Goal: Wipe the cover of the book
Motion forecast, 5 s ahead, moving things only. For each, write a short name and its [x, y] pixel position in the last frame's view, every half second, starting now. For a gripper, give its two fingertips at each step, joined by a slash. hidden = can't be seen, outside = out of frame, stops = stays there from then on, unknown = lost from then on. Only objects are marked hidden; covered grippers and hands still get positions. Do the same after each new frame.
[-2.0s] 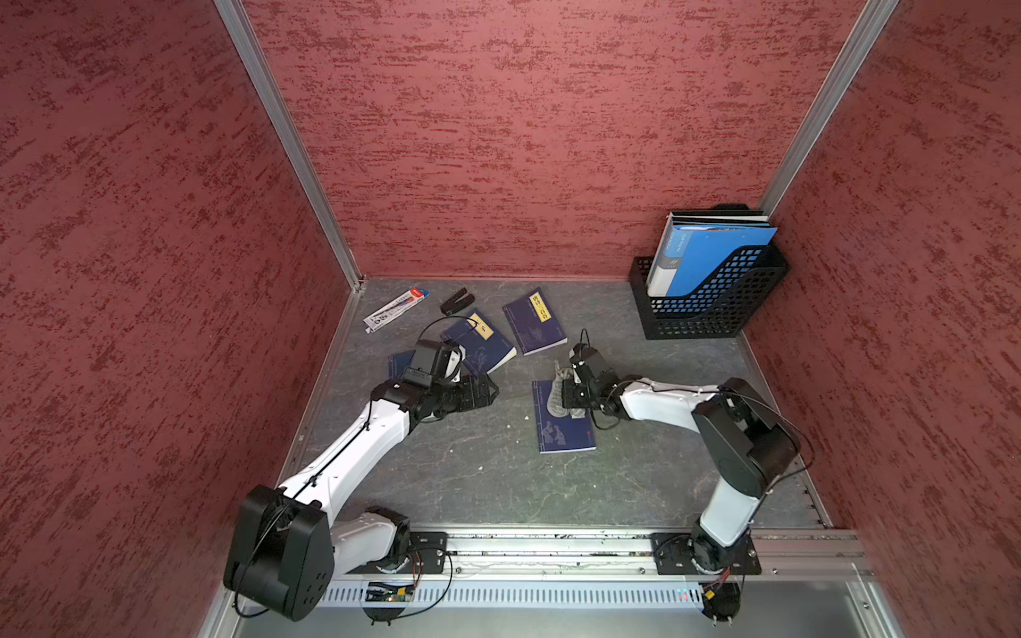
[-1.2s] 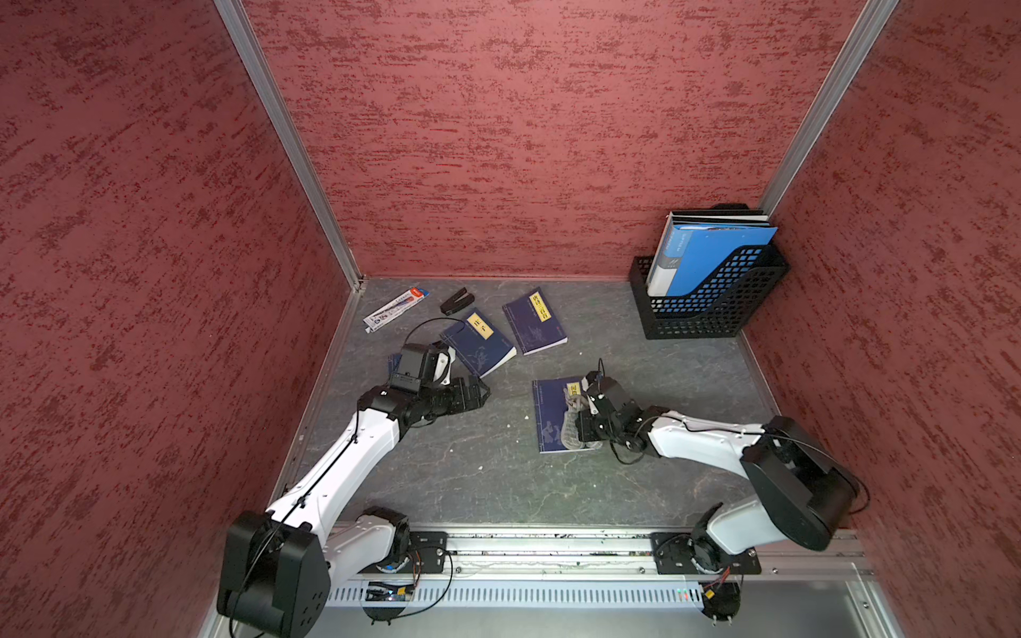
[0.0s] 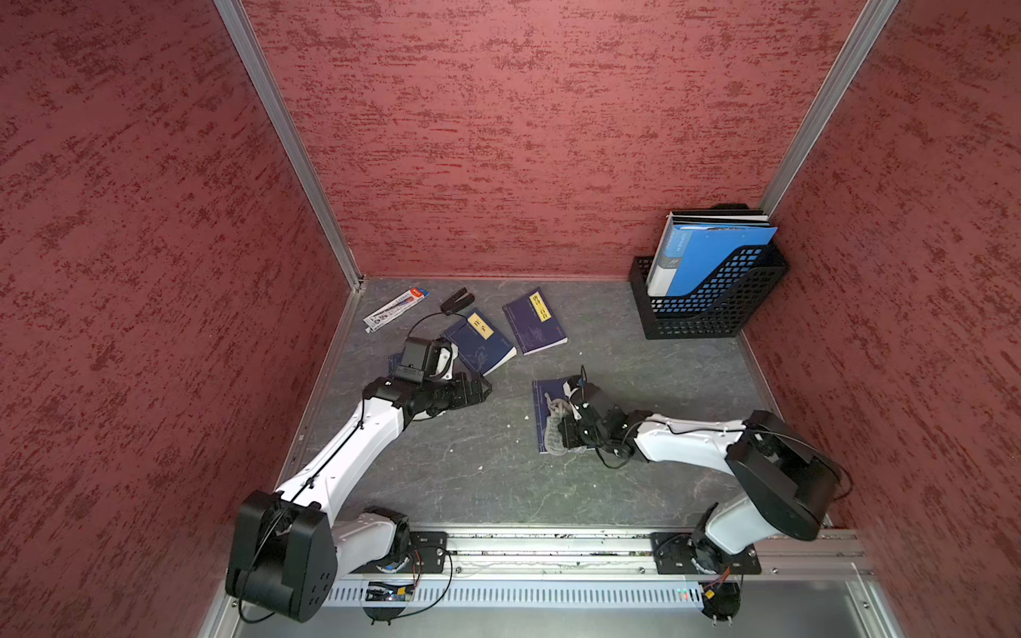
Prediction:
grey cloth: [557, 427] [546, 405] [540, 409] [539, 416] [541, 397] [540, 410] [538, 386] [546, 415] [534, 416] [544, 430] [548, 439]
robot's right gripper: [562, 427]/[563, 427] [549, 399]/[550, 399] [545, 417]/[545, 417] [541, 419]/[542, 419] [542, 382]/[543, 381] [550, 431]/[551, 431] [544, 384]/[545, 384] [551, 415]/[552, 414] [541, 415]/[542, 415] [554, 429]/[555, 428] [552, 440]/[553, 439]

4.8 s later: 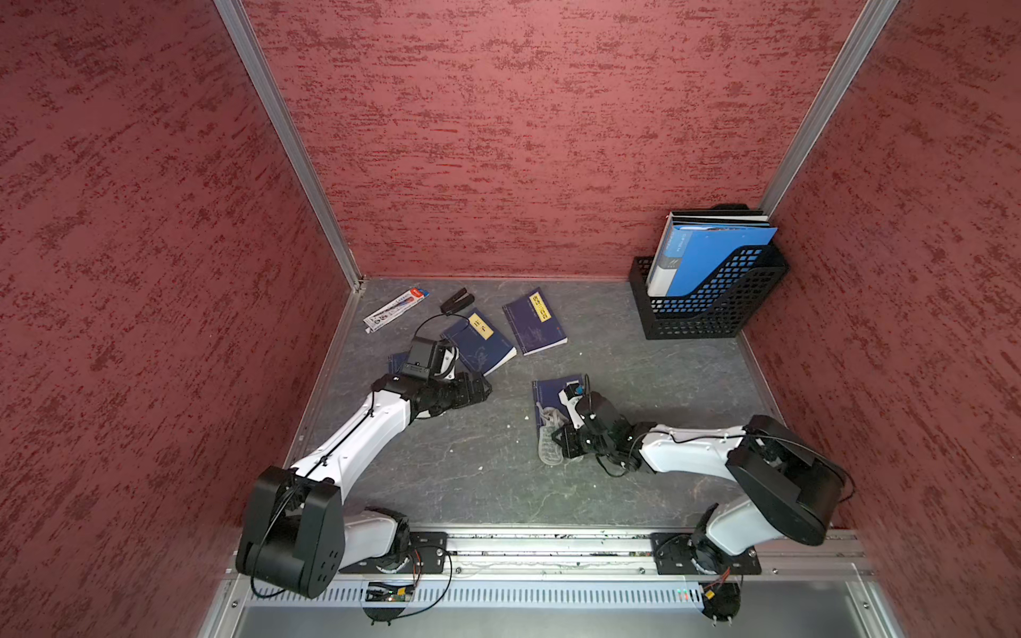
grey cloth: [550, 439] [545, 440] [541, 420] [547, 401] [565, 429] [574, 409] [591, 420] [611, 410] [632, 388] stops
robot's left gripper: [457, 399]/[490, 389] [457, 400]/[490, 389] [456, 400]/[489, 389] [455, 399]/[489, 389] [458, 399]/[491, 389] [472, 402]/[506, 395] [478, 398]/[512, 391] [498, 405]/[533, 402] [512, 414]/[546, 412] [523, 414]/[551, 409] [533, 417]/[557, 411]
robot's right gripper: [555, 438]/[556, 438] [551, 443]/[552, 442] [548, 416]/[550, 416] [547, 389]/[548, 388] [573, 435]/[574, 434] [575, 385]/[576, 385] [593, 428]/[595, 428] [626, 384]/[638, 387] [614, 382]/[637, 385] [587, 420]/[603, 421] [586, 423]/[595, 424]

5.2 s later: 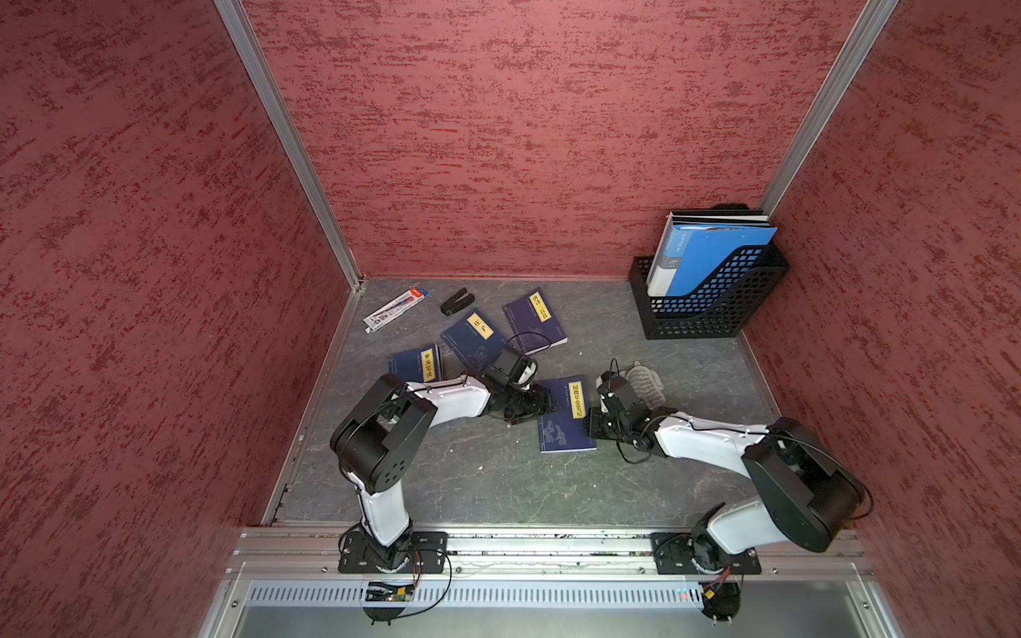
dark purple book with yellow label: [565, 413] [565, 410] [564, 408] [517, 384] [445, 356] [425, 358] [416, 366] [415, 375] stops
robot's left gripper: [538, 416]/[559, 410] [543, 413]/[557, 406] [548, 405]/[549, 405] [511, 386]/[513, 385] [422, 359]/[423, 357] [406, 364]/[407, 362] [397, 367]/[399, 366] [393, 377]/[394, 375] stops
robot's right gripper: [584, 422]/[591, 422] [583, 421]/[589, 421] [580, 419]/[587, 420] [568, 410]/[589, 410] [559, 398]/[581, 395] [552, 391]/[574, 386] stops

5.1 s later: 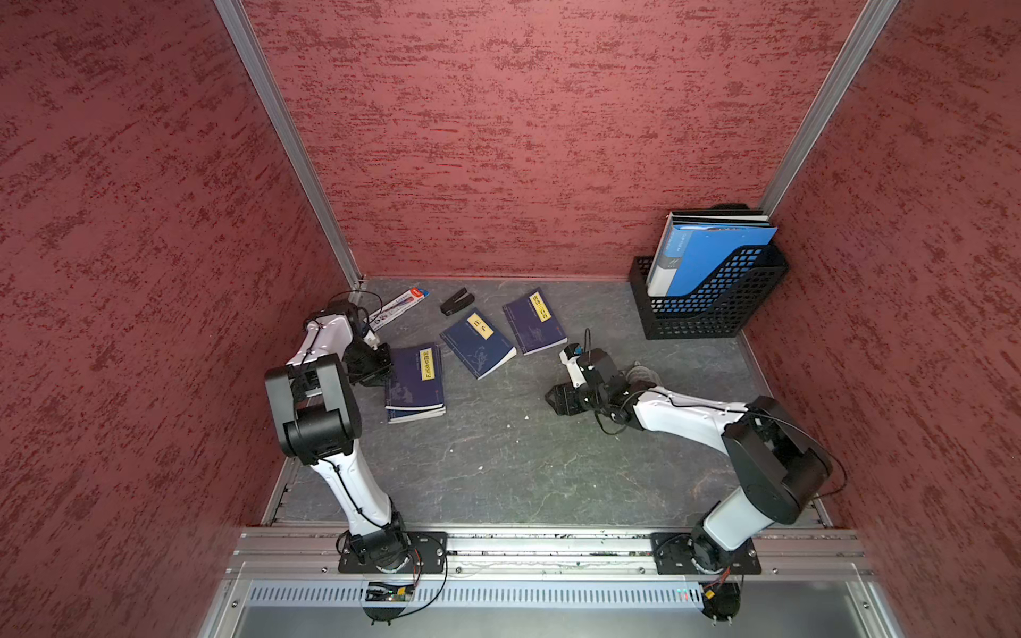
dark blue book with yellow label: [479, 343] [479, 343] [479, 343] [479, 343] [479, 343] [488, 348] [511, 379] [536, 414] [546, 421] stops
robot's left gripper: [387, 383]/[396, 378] [378, 384]/[402, 375] [428, 361]/[453, 352] [452, 366]/[475, 355] [458, 365]/[479, 354] [466, 363]/[480, 357] [485, 395]/[496, 392] [514, 436]/[527, 436] [500, 422]/[525, 420] [479, 406]/[506, 403] [479, 412]/[506, 409]
robot's right gripper: [548, 396]/[570, 389] [549, 398]/[571, 392] [533, 370]/[554, 364] [504, 338]/[519, 332] [502, 348]/[513, 343] [508, 353]/[514, 351] [529, 395]/[534, 393] [561, 448]/[569, 446] [595, 390]/[624, 389] [620, 387]/[655, 389] [619, 392]/[647, 394]

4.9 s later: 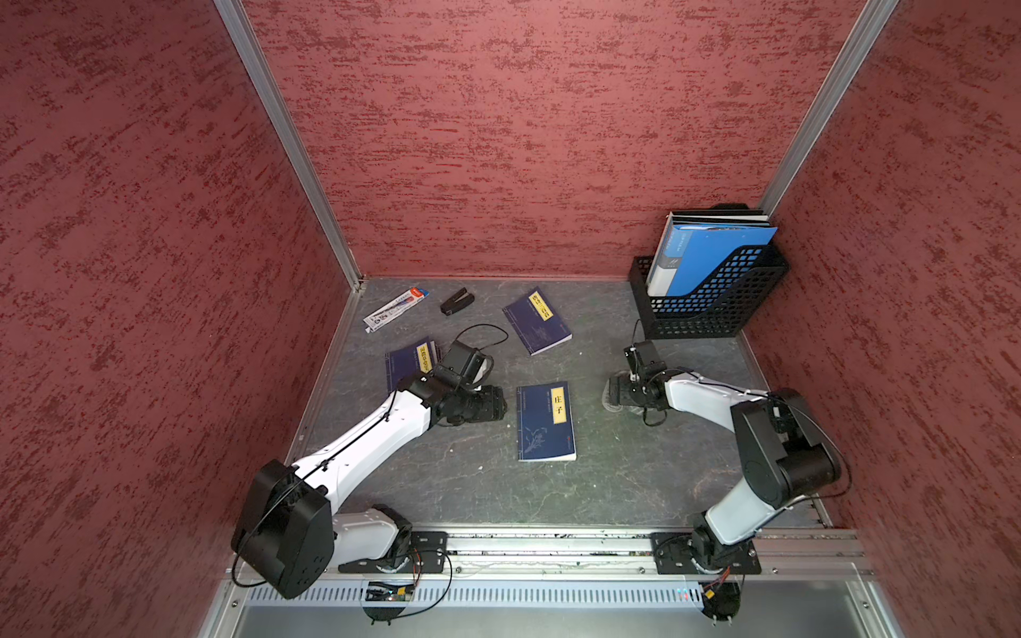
grey cloth: [625, 391] [624, 377] [595, 374] [552, 394] [549, 432] [546, 386] [549, 429] [540, 400] [532, 412] [532, 407] [530, 421]
robot's left gripper: [479, 411]/[505, 408] [478, 414]/[505, 411] [476, 412]/[504, 409] [466, 407]/[500, 403] [453, 408]/[489, 401] [452, 406]/[488, 400] [454, 408]/[490, 401] [458, 403]/[493, 396] stops
robot's right gripper: [615, 393]/[648, 395] [630, 389]/[637, 390] [589, 367]/[595, 366] [554, 401]/[559, 400] [553, 439]/[557, 438] [549, 393]/[553, 392] [553, 436]/[557, 435] [549, 418]/[553, 418] [534, 421]/[538, 420] [533, 406]/[537, 406] [533, 429]/[537, 427]

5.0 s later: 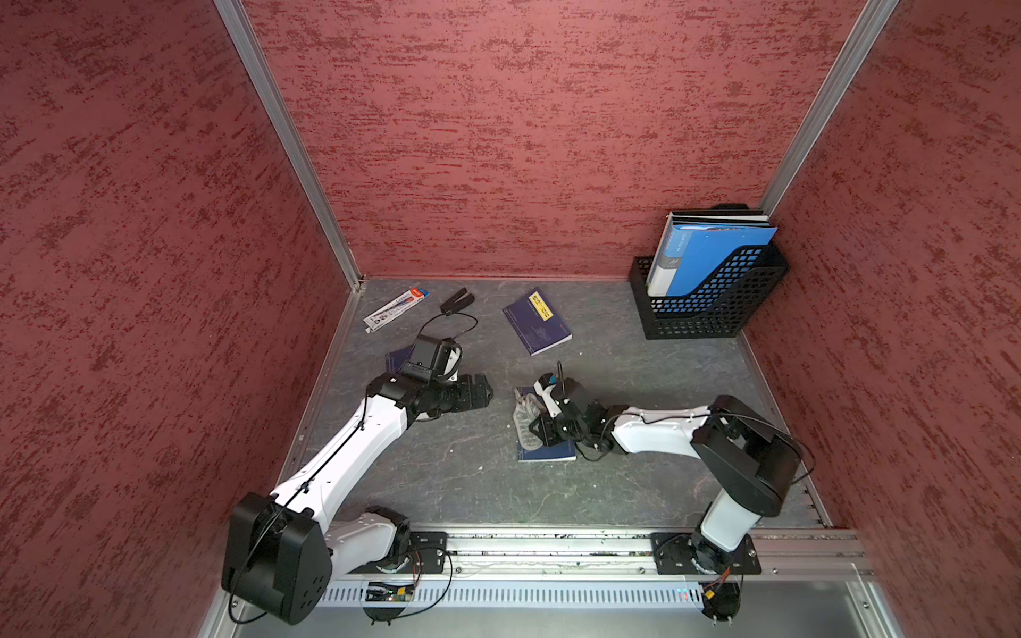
grey cloth: [530, 421] [524, 396] [520, 401] [520, 431] [517, 427] [518, 386] [534, 439] [540, 430] [546, 424] [553, 435] [558, 440]
robot's right gripper: [533, 429]/[537, 427] [526, 406]/[531, 405] [524, 397]/[529, 395] [525, 448]/[530, 445] [522, 431]/[527, 429] [523, 392]/[527, 391] [541, 444]/[545, 443] [546, 395]/[551, 395] [551, 436]/[556, 435] [555, 443]/[561, 442] [563, 450]/[568, 449]

